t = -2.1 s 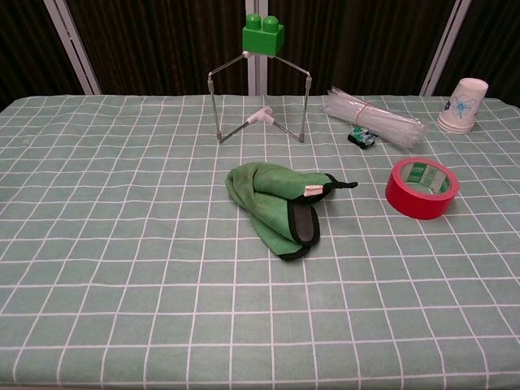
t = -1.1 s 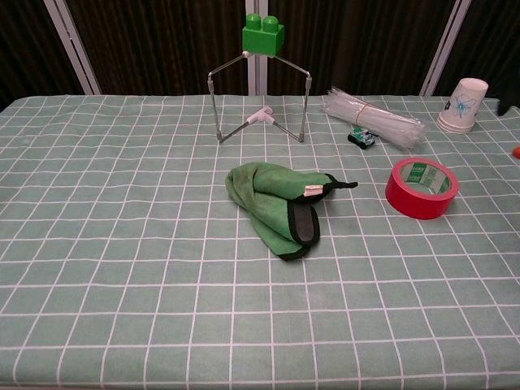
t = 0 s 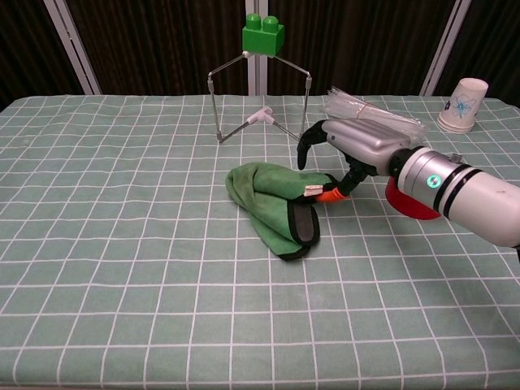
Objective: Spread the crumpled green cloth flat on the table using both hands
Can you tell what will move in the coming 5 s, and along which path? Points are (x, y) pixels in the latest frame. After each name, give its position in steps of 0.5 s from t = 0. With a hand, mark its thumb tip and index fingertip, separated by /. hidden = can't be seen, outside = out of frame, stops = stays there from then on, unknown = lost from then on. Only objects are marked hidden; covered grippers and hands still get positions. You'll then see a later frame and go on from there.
green cloth with black trim: (276, 203) (275, 202) (275, 201) (278, 181) (282, 141) (237, 100) (224, 109) (211, 126) (198, 130) (187, 132) (185, 126)
left robot hand: outside outside outside outside (35, 107)/(28, 45) (99, 119)/(97, 65) (122, 79)/(127, 107) (139, 98)/(140, 129) (165, 124)/(154, 141) (168, 124)/(162, 145) (180, 147)/(168, 151)
right robot hand: (314, 197)/(301, 168) (310, 187)/(297, 165) (312, 174)/(306, 160) (302, 128)/(297, 114) (276, 36)/(266, 16) (232, 2)/(222, 1) (201, 6)/(191, 0) (167, 45)/(157, 35) (146, 59)/(135, 49) (138, 63)/(128, 53) (152, 45)/(142, 34)

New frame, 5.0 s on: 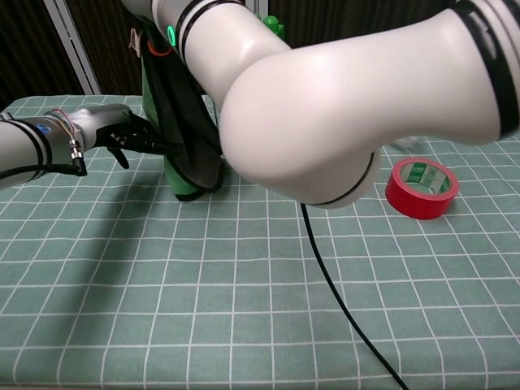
green cloth with black trim: (185, 126) (201, 124) (207, 126) (209, 124) (218, 115) (217, 94) (200, 72) (204, 112) (206, 120) (193, 93) (195, 116)
left robot hand: (181, 149)/(168, 152) (176, 168)/(162, 156) (176, 176)/(165, 162) (162, 172)/(160, 155) (134, 139)/(137, 121) (101, 70)/(101, 54) (82, 30)/(84, 13) (84, 84)/(85, 67) (85, 92)/(87, 75) (80, 50)/(82, 32) (83, 94)/(83, 78)
right robot hand: (153, 44)/(143, 32) (193, 29)/(183, 17) (202, 30)/(193, 18) (214, 24)/(206, 11) (254, 11)/(247, 0) (280, 6)/(272, 0) (273, 10)/(267, 7) (281, 55)/(280, 41) (286, 65)/(285, 52) (266, 22)/(264, 8) (268, 64)/(268, 50)

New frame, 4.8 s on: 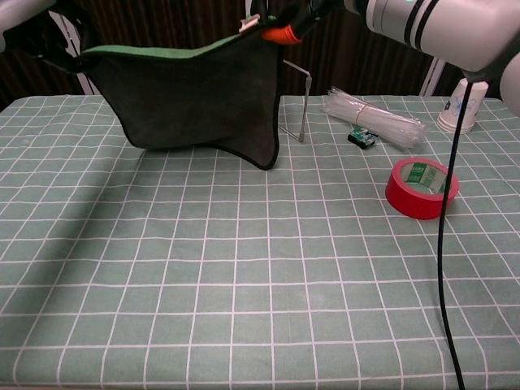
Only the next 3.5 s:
green cloth with black trim: (193, 97) (197, 143) (205, 180) (214, 207) (222, 228) (230, 242) stops
left robot hand: (84, 67)/(85, 50) (80, 136)/(80, 120) (83, 196)/(83, 181) (96, 238)/(104, 210) (107, 255)/(129, 205) (91, 238)/(118, 184) (67, 208)/(99, 152) outside
right robot hand: (263, 35)/(263, 21) (274, 108)/(274, 94) (288, 169)/(287, 154) (302, 217)/(299, 204) (317, 263)/(309, 242) (349, 268)/(326, 209) (380, 231)/(342, 132) outside

